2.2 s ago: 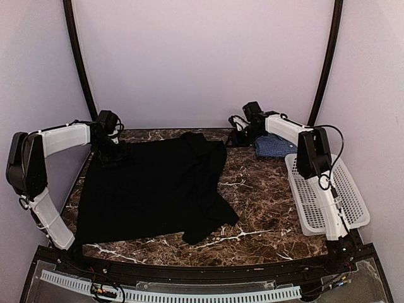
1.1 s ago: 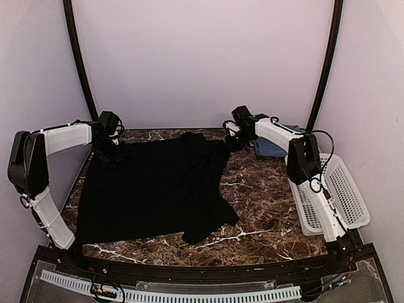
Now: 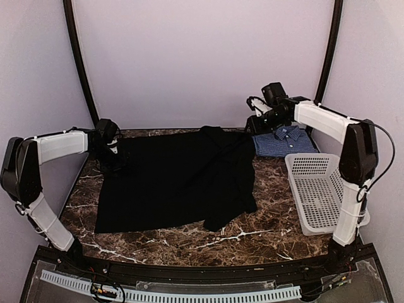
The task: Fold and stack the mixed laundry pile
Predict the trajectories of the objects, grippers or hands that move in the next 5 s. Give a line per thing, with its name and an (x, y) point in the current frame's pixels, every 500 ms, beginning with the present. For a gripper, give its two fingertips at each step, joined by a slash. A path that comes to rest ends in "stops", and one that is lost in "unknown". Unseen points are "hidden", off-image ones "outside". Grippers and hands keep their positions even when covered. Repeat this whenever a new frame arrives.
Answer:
robot's left gripper: (118, 175)/(134, 170) (114, 204)/(128, 194) (110, 210)/(122, 201) (101, 209)/(112, 200) (95, 205)/(107, 197) (149, 179)/(162, 181) (196, 229)/(203, 246) (201, 223)/(207, 237) (217, 228)/(217, 229) (210, 194)/(216, 197) (207, 228)/(213, 241)
robot's right gripper: (244, 133)/(252, 132) (234, 178)/(240, 177) (236, 184)/(242, 183) (240, 183)/(246, 182) (254, 180)/(259, 180) (240, 168)/(247, 165) (238, 202)/(245, 201) (241, 209)/(248, 208) (250, 202)/(257, 201) (251, 194)/(258, 194) (241, 207)/(248, 205)

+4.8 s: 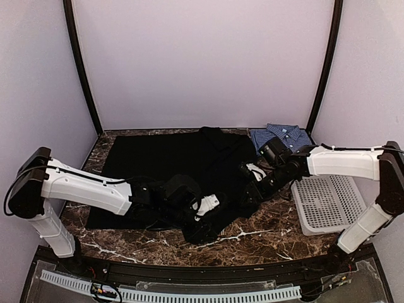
robot's left gripper: (209, 225)/(216, 237) (206, 235)/(210, 247) (219, 225)/(219, 225) (198, 177)/(199, 177) (186, 181)/(194, 176) (147, 162)/(156, 154) (138, 166)/(147, 158) (119, 179)/(130, 171) (112, 193)/(125, 183) stops
robot's right gripper: (241, 205)/(248, 202) (241, 212)/(249, 210) (249, 195)/(257, 194) (249, 189)/(256, 188) (224, 199)/(231, 193) (205, 217)/(210, 210) (202, 220)/(207, 214) (235, 215)/(235, 215) (214, 218)/(223, 211) (198, 226)/(207, 219) (217, 230)/(217, 230)

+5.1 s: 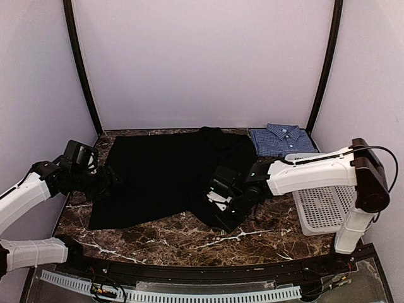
black t-shirt: (177, 176) (179, 181) (182, 186) (181, 186) (181, 186) (181, 186) (181, 185) (181, 184) (180, 182) (182, 175) (182, 170)
robot's left gripper: (109, 193)/(123, 182) (102, 201)/(115, 189) (94, 240)/(105, 229) (83, 231)/(91, 222) (85, 226)/(91, 219) (89, 229)/(94, 223) (86, 231)/(92, 224) (91, 225)/(92, 225) (88, 215)/(88, 214) (88, 196)/(89, 196) (95, 181)/(95, 181)
robot's right gripper: (223, 228)/(223, 228) (252, 232)/(252, 232) (257, 236)/(257, 236) (253, 227)/(253, 227) (254, 224)/(254, 224) (254, 224)/(254, 223) (253, 222)/(253, 222) (252, 217)/(252, 217) (258, 208)/(259, 208) (261, 177)/(262, 177) (250, 149)/(250, 149)

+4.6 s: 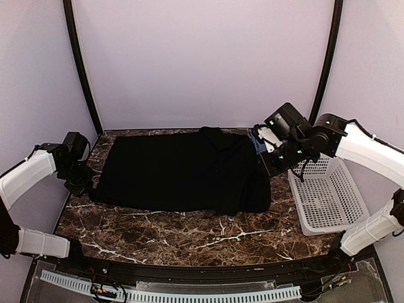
robot's left gripper: (90, 190)/(90, 189) (97, 178)/(97, 178) (102, 177)/(102, 177) (101, 179)/(102, 179) (102, 180)/(102, 180) (102, 180)/(102, 180) (101, 180)/(102, 180) (100, 180)/(100, 180) (100, 176)/(100, 176) (102, 180)/(103, 178) (92, 174)/(107, 159)
robot's right gripper: (259, 170)/(259, 170) (247, 146)/(247, 146) (240, 140)/(240, 140) (236, 142)/(236, 142) (230, 135)/(231, 135) (224, 140)/(224, 140) (222, 139)/(222, 139) (231, 151)/(231, 151) (238, 138)/(238, 138) (233, 135)/(235, 134) (243, 151)/(253, 149)

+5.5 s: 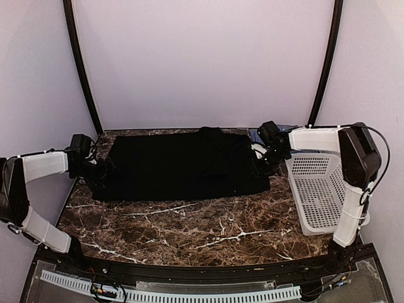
black t-shirt: (180, 167) (179, 169) (179, 172) (179, 174) stops
robot's left gripper: (105, 187)/(119, 171) (106, 197)/(119, 182) (96, 216)/(109, 200) (121, 163)/(138, 155) (212, 168)/(220, 174) (224, 176)/(231, 185) (225, 182)/(226, 183) (208, 167)/(208, 168) (190, 163)/(196, 166) (153, 153)/(168, 155) (139, 185)/(153, 185)
robot's right gripper: (248, 178)/(257, 177) (254, 187)/(260, 186) (260, 207)/(267, 205) (245, 178)/(254, 177) (249, 184)/(255, 185) (247, 186)/(253, 187) (248, 188)/(254, 189) (249, 190)/(255, 191) (250, 190)/(255, 191) (246, 178)/(252, 178) (236, 187)/(242, 186)

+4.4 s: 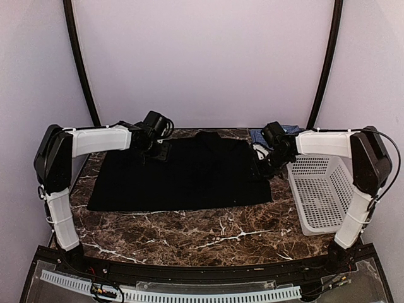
black t-shirt: (179, 174) (180, 177) (180, 179) (181, 190) (184, 197) (184, 197) (184, 197) (184, 196) stops
robot's left gripper: (154, 153)/(168, 156) (140, 184)/(155, 184) (129, 203)/(143, 201) (132, 218)/(146, 217) (128, 184)/(146, 180) (132, 169)/(149, 166) (131, 168)/(148, 166) (127, 167)/(144, 164) (126, 167)/(142, 163) (120, 163)/(135, 157) (112, 152)/(124, 145)
robot's right gripper: (247, 179)/(253, 179) (236, 186)/(242, 185) (236, 196)/(241, 195) (240, 215)/(247, 214) (238, 169)/(246, 169) (237, 166)/(243, 166) (234, 168)/(240, 168) (233, 166)/(233, 166) (230, 134)/(231, 134) (230, 122)/(230, 122) (224, 124)/(232, 121)

